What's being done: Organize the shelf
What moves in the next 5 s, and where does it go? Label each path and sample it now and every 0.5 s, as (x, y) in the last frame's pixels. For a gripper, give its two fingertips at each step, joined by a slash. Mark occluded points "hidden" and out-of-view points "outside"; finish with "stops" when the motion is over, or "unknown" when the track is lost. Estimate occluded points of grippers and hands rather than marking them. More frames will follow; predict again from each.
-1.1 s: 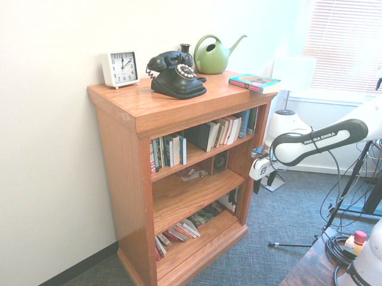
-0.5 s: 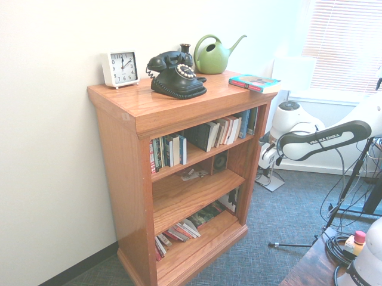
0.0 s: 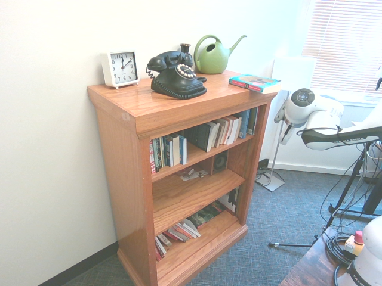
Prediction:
teal and red book: (255, 83) (255, 83) (255, 83) (255, 83) (255, 83) (255, 83) (254, 82) (264, 91) (277, 103) (273, 122) (247, 147)
robot gripper: (281, 141)/(283, 126) (280, 113)/(284, 97) (274, 107)/(278, 89) (263, 99)/(266, 83) (258, 98)/(262, 81) (257, 95)/(260, 81) (257, 90)/(259, 83) (268, 97)/(270, 92) (281, 107)/(285, 102) (278, 125)/(282, 121) (252, 150)/(256, 146)

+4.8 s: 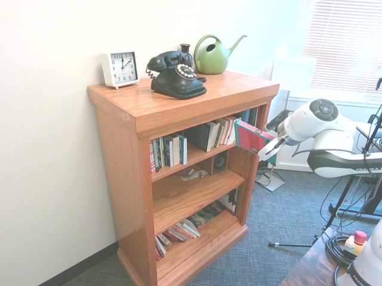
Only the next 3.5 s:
teal and red book: (255, 142) (235, 155) (223, 154) (211, 153) (199, 153) (192, 148) (188, 146) (187, 145)
robot gripper: (261, 145)/(265, 141) (239, 159)/(243, 154) (227, 158)/(231, 154) (214, 157)/(219, 153) (202, 156)/(207, 153) (195, 152)/(199, 149) (190, 150)/(196, 145) (186, 152)/(198, 142)

